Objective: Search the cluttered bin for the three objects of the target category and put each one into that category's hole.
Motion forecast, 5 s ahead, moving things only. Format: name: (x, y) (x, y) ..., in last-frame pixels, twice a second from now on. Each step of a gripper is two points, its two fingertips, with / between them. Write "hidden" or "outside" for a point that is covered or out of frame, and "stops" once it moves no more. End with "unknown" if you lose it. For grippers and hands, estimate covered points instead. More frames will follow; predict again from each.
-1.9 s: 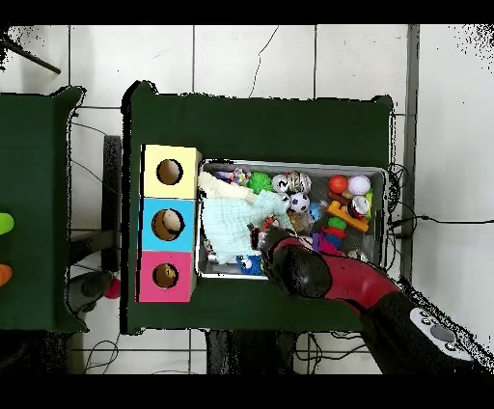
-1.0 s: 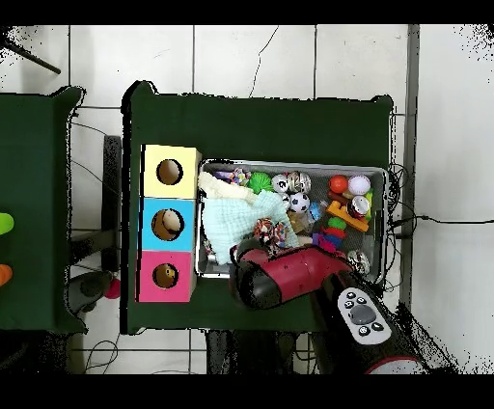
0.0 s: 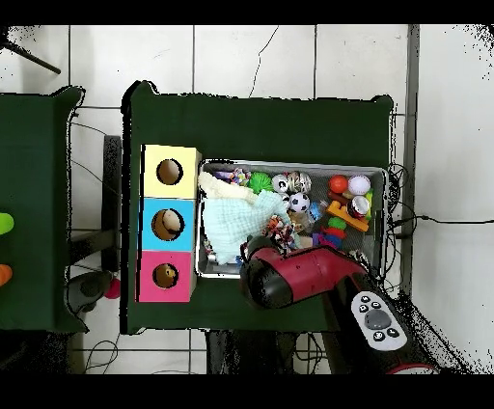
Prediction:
multicolored crumpled wrapper: (284, 235) (285, 235) (288, 232) (292, 230) (295, 230) (300, 231) (303, 233) hidden hidden hidden hidden
gripper: (255, 235)/(268, 228) (255, 234)/(268, 227) (261, 229)/(274, 222) (270, 226)/(284, 219) (277, 217)/(291, 210) (286, 221)/(300, 215) (289, 223)/(304, 218) (282, 217)/(297, 212) (276, 210)/(292, 205) (272, 207)/(288, 202) (266, 214)/(281, 210)

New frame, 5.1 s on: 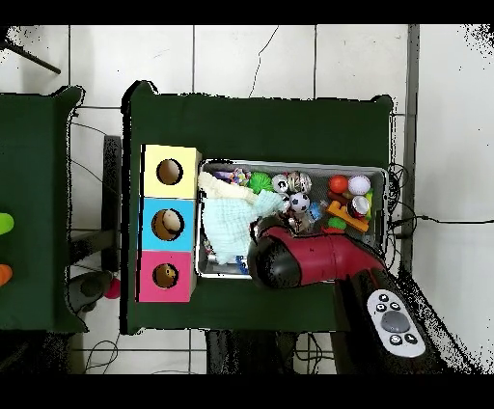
orange striped toy tiger: hidden (272, 226) (272, 226) (272, 225) (273, 224) (274, 223) (274, 227) (264, 227) (241, 231) (214, 250) (196, 267)
gripper: (266, 217)/(281, 212) (265, 228)/(280, 224) (266, 231)/(281, 228) (265, 230)/(279, 226) (268, 229)/(279, 226) (274, 227)/(274, 227) (276, 231)/(276, 231) (266, 234)/(266, 234) (240, 234)/(240, 234) (213, 258)/(213, 258) (194, 277)/(194, 277)

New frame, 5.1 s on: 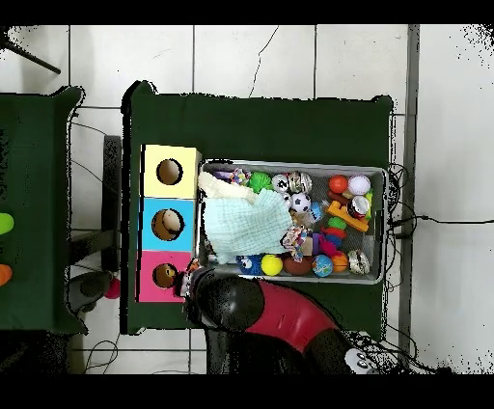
orange striped toy tiger: (192, 269) (184, 273) (174, 275) (166, 282) (162, 285) (160, 286) (160, 286) (160, 287) (160, 286) (163, 283) (165, 281)
gripper: (192, 279)/(192, 279) (183, 284)/(183, 284) (172, 282)/(172, 282) (162, 292)/(162, 292) (157, 295)/(157, 295) (156, 295)/(156, 295) (155, 295)/(155, 295) (156, 297)/(156, 297) (155, 295)/(155, 295) (159, 291)/(159, 291) (160, 289)/(161, 289)

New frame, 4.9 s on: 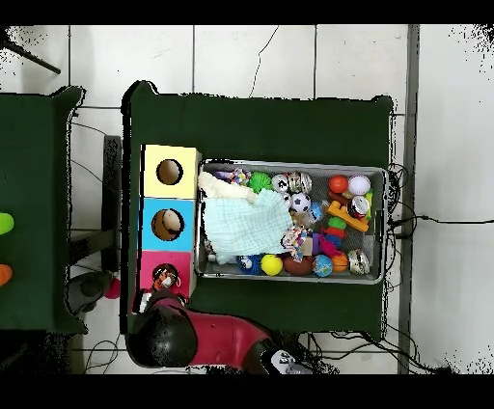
gripper: (160, 289)/(160, 289) (161, 290)/(161, 290) (155, 289)/(172, 291) (156, 289)/(172, 291) (161, 286)/(178, 287) (176, 273)/(192, 273) (191, 252)/(208, 250) (203, 243)/(219, 241) (205, 244)/(220, 242) (213, 245)/(229, 241) (227, 236)/(242, 231)

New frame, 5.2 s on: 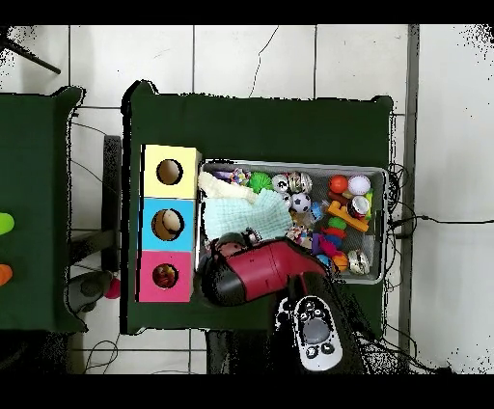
light blue cloth: (245, 225) (248, 223) (252, 222) (255, 221) (257, 220) (258, 220) (268, 216) (289, 206) (301, 193) (300, 184) (298, 179)
cream cloth: (227, 192) (228, 192) (229, 194) (232, 195) (232, 195) (232, 195) (243, 198) (261, 200) (264, 195) (259, 189) (259, 186)
gripper: (235, 232)/(250, 228) (243, 222)/(257, 218) (252, 220)/(266, 218) (253, 215)/(265, 215) (258, 211)/(258, 211) (260, 215)/(260, 215) (282, 211)/(283, 211) (312, 202)/(312, 202) (319, 189)/(319, 189) (311, 183)/(311, 183) (308, 179)/(308, 179)

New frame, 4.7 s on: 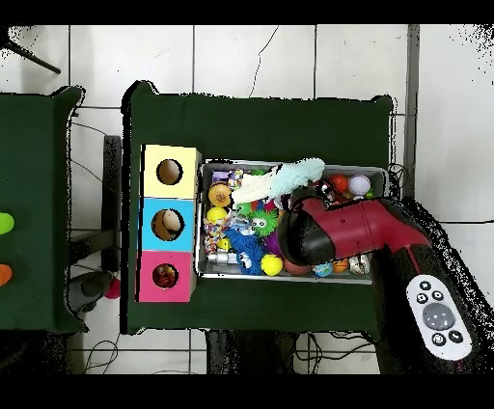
light blue cloth: (298, 181) (299, 177) (330, 173) (353, 174) (359, 173) (347, 169) (343, 174) (346, 177) stops
cream cloth: (258, 188) (259, 184) (290, 180) (312, 181) (317, 181) (310, 180) (304, 179) stops
gripper: (309, 181)/(309, 181) (310, 176)/(310, 176) (341, 174)/(341, 174) (372, 177)/(372, 177) (373, 175)/(373, 175) (360, 170)/(360, 170) (341, 173)/(356, 165) (325, 185)/(339, 177) (295, 205)/(309, 199) (274, 229)/(288, 223) (278, 242)/(291, 235)

